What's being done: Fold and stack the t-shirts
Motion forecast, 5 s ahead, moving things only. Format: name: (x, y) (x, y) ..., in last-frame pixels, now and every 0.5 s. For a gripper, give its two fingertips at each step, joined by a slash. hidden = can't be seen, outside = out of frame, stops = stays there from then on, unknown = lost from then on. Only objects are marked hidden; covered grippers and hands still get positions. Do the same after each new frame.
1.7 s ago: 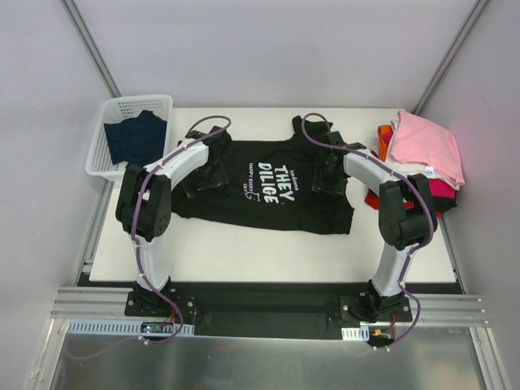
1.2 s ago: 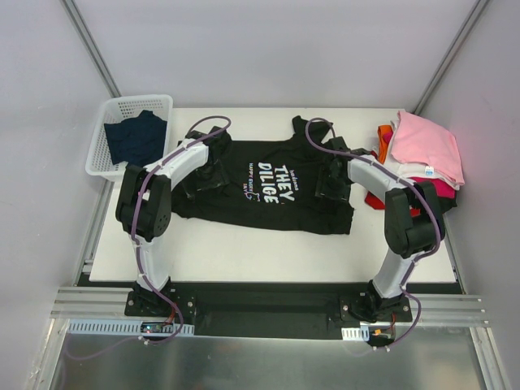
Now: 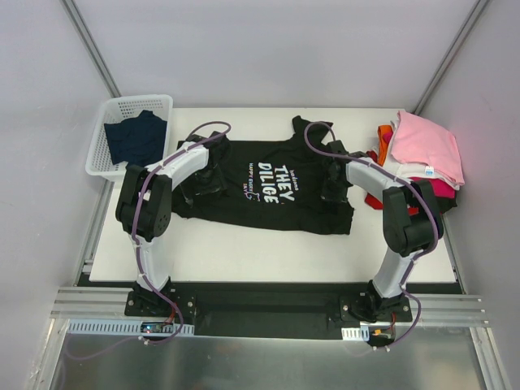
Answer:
black printed t-shirt: (266, 182) (266, 182) (266, 181) (266, 181) (265, 181) (267, 185) (270, 190) (276, 206) (275, 213) stops
robot's left gripper: (189, 204)/(213, 198) (189, 204)/(213, 198) (189, 204)/(214, 198) (190, 203)/(214, 197) (162, 214)/(186, 205) (166, 211)/(189, 203) (170, 218)/(194, 211) (177, 241)/(202, 234) (171, 252)/(196, 244) (163, 254)/(188, 248) (163, 229)/(189, 221)
robot's right gripper: (328, 206)/(328, 206) (324, 175)/(324, 175) (309, 177)/(331, 180) (318, 178)/(344, 184) (297, 208)/(321, 210) (307, 208)/(312, 209) (315, 223)/(320, 224) (321, 242)/(327, 242) (325, 245)/(335, 247) (319, 245)/(347, 248) (323, 221)/(351, 226)

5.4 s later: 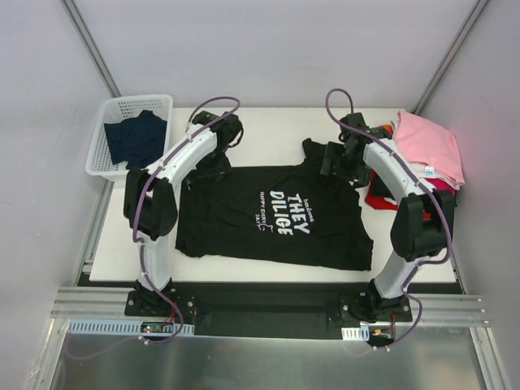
robot's left gripper: (186, 187)/(212, 181) (184, 181)/(209, 174) (190, 185)/(215, 179) (172, 181)/(197, 174) (178, 171)/(202, 164) (181, 178)/(205, 169) (182, 175)/(196, 171) (176, 173)/(186, 171) (183, 173)/(184, 172) (183, 172)/(184, 172) (191, 166)/(192, 166)
robot's right gripper: (326, 180)/(353, 187) (334, 157)/(355, 169) (329, 153)/(347, 166) (329, 147)/(346, 161) (329, 147)/(345, 160) (327, 147)/(343, 161) (327, 147)/(343, 161) (327, 147)/(343, 161) (327, 147)/(343, 161) (329, 145)/(345, 158) (333, 140)/(347, 153)

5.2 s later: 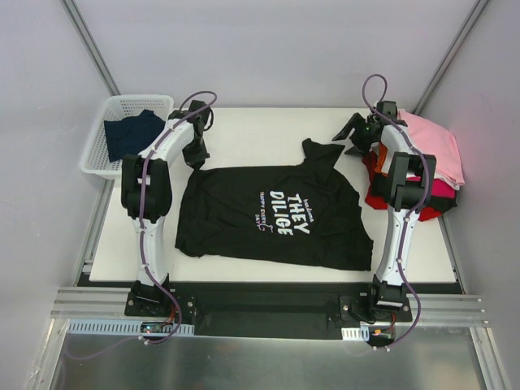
black printed t-shirt: (275, 213) (275, 213) (275, 212) (275, 213) (277, 216) (278, 222) (279, 226) (279, 228) stops
robot's left gripper: (194, 169)/(195, 169) (194, 176)/(194, 176) (197, 170)/(198, 170) (194, 171)/(194, 171) (196, 187)/(197, 187) (190, 195)/(190, 195) (177, 208)/(178, 208) (174, 213)/(175, 213) (174, 216)/(175, 215) (174, 225)/(175, 225) (173, 228)/(174, 228)
robot's right gripper: (334, 140)/(346, 152) (340, 151)/(340, 151) (341, 146)/(341, 146) (341, 144)/(341, 144) (341, 166)/(341, 166) (349, 183)/(349, 183) (353, 204)/(353, 204) (365, 213)/(365, 213) (369, 224)/(369, 224) (369, 230)/(369, 230) (369, 236)/(369, 236)

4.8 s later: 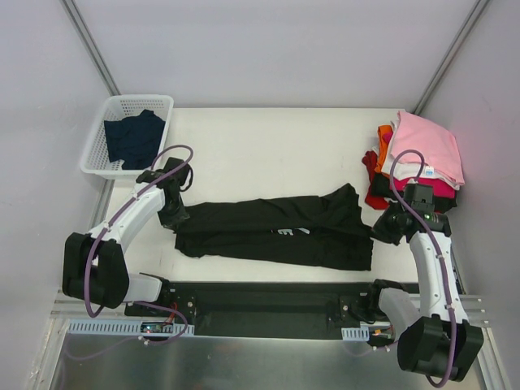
robot's left gripper: (173, 228)/(174, 228) (173, 229)/(174, 229) (173, 229)/(174, 229) (173, 229)/(175, 228) (159, 232)/(189, 224) (171, 219)/(200, 210) (175, 223)/(204, 214) (176, 225)/(205, 216) stops
robot's right gripper: (369, 233)/(369, 233) (369, 236)/(369, 236) (368, 237)/(368, 237) (367, 239)/(367, 239) (355, 230)/(376, 249) (353, 210)/(372, 228) (336, 200)/(353, 213) (340, 203)/(360, 217) (342, 218)/(360, 231) (350, 213)/(350, 213) (349, 211)/(354, 215)

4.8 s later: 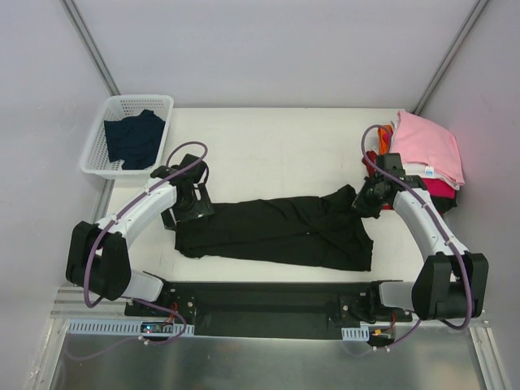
black printed t-shirt: (278, 232) (278, 232) (278, 232) (278, 232) (278, 232) (279, 234) (280, 238) (280, 238) (273, 238) (264, 238) (256, 237)
robot's left gripper: (175, 228)/(205, 220) (176, 228)/(206, 220) (176, 228)/(206, 220) (176, 228)/(206, 220) (176, 230)/(206, 222) (174, 239)/(203, 230) (173, 240)/(203, 230) (215, 229)/(215, 229) (222, 228)/(222, 228) (189, 229)/(190, 229) (179, 224)/(187, 222)
robot's right gripper: (350, 213)/(350, 213) (345, 212)/(358, 220) (339, 216)/(347, 220) (345, 218)/(345, 218) (347, 233)/(347, 233) (349, 268)/(349, 268) (334, 247)/(361, 257) (333, 228)/(346, 232) (334, 228)/(348, 232) (336, 226)/(349, 230) (327, 220)/(352, 228)

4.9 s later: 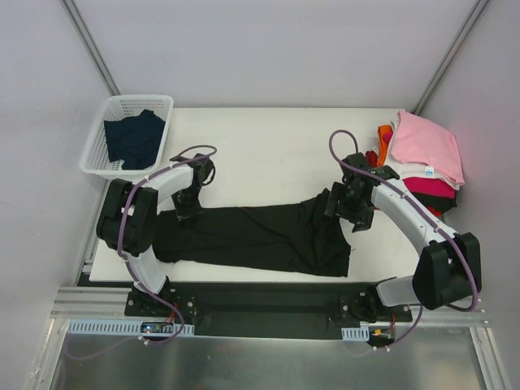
robot's left gripper: (180, 225)/(185, 225) (185, 213)/(207, 208) (195, 221)/(217, 218) (200, 224)/(223, 221) (201, 228)/(224, 225) (240, 215)/(242, 215) (241, 232)/(241, 232) (239, 236)/(240, 237) (238, 238)/(239, 238) (238, 244)/(239, 244) (247, 254)/(248, 255)
robot's right gripper: (328, 221)/(352, 229) (316, 207)/(332, 212) (323, 211)/(323, 211) (344, 220)/(344, 220) (335, 228)/(360, 232) (328, 232)/(328, 232) (319, 245)/(319, 245) (309, 250)/(309, 250) (324, 242)/(324, 242) (323, 216)/(323, 216) (320, 193)/(320, 193)

